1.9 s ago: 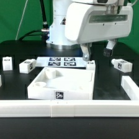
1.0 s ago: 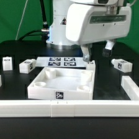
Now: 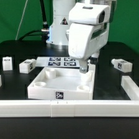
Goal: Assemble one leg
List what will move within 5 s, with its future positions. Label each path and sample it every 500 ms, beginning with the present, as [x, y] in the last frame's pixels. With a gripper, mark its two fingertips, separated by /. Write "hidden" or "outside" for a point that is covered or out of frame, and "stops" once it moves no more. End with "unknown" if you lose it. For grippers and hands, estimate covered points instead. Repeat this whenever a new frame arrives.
white square tabletop: [64, 84] [64, 84] [64, 84] [64, 84] [62, 85] [61, 85] [64, 86] [71, 88] [79, 89] [98, 90] [100, 91]
gripper: [85, 72]/[92, 65] [78, 70]/[82, 63] [77, 71]/[80, 64] [72, 78]/[75, 70] [73, 79]/[76, 74] [74, 77]/[75, 76] [74, 77]/[75, 76] [78, 79]/[78, 78] [81, 79]/[81, 78] [98, 80]/[97, 80] [100, 81]/[99, 79]

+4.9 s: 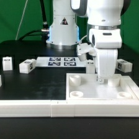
gripper: [100, 81]/[100, 80] [101, 85]/[98, 76] [101, 85]/[98, 76] [112, 65]/[113, 59] [109, 66]/[116, 60] [118, 62]/[133, 59] [121, 61]/[135, 58] [121, 61]/[135, 58] [119, 62]/[132, 58] [115, 68]/[129, 64] [117, 68]/[125, 66]

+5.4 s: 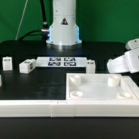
white table leg with tags: [119, 65] [116, 56] [110, 39] [108, 40] [106, 42] [107, 43] [117, 44] [122, 49] [126, 54] [131, 60] [134, 69]
gripper: [118, 68]/[124, 66] [116, 58]/[122, 57] [109, 39]/[115, 38] [105, 44]/[112, 43] [95, 43]/[103, 42] [107, 41]/[115, 40] [113, 43]/[121, 42] [114, 46]/[123, 45] [124, 55]/[133, 53] [124, 58]/[134, 56] [130, 68]/outside

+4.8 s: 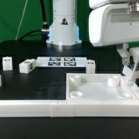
white table leg with tags: [135, 66] [133, 74] [131, 77] [130, 77] [130, 77] [129, 77] [129, 76] [128, 73] [128, 77] [128, 81] [127, 82]
gripper: [130, 63]/outside [128, 73]/[138, 71] [127, 76]/[137, 74] [126, 76]/[137, 74] [125, 75]/[136, 74] [125, 75]/[135, 73] [125, 74]/[135, 73] [124, 71]/[134, 70] [124, 73]/[134, 72] [123, 80]/[133, 78] [121, 81]/[134, 79]

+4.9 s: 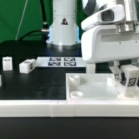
white table leg with tags: [127, 82] [125, 82] [124, 82] [124, 82] [125, 82] [126, 82] stops
gripper: [123, 81]/[133, 79] [117, 82]/[138, 78] [117, 78]/[138, 75] [117, 73]/[138, 70] [118, 72]/outside [116, 77]/[138, 70] [122, 77]/[138, 73] [125, 77]/[135, 74] [122, 76]/[135, 76] [120, 75]/[132, 78] [119, 75]/[131, 78]

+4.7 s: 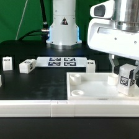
white table leg with tags: [127, 81] [126, 81] [126, 81] [126, 81] [126, 81] [125, 82] [126, 82] [127, 83] stops
gripper: [119, 74]/[131, 78] [116, 74]/[137, 79] [114, 76]/outside [117, 78]/outside [121, 78]/[137, 75] [123, 78]/[135, 77] [120, 77]/[134, 79] [119, 77]/[129, 81] [120, 76]/[125, 81] [118, 75]/[130, 83] [115, 76]/outside

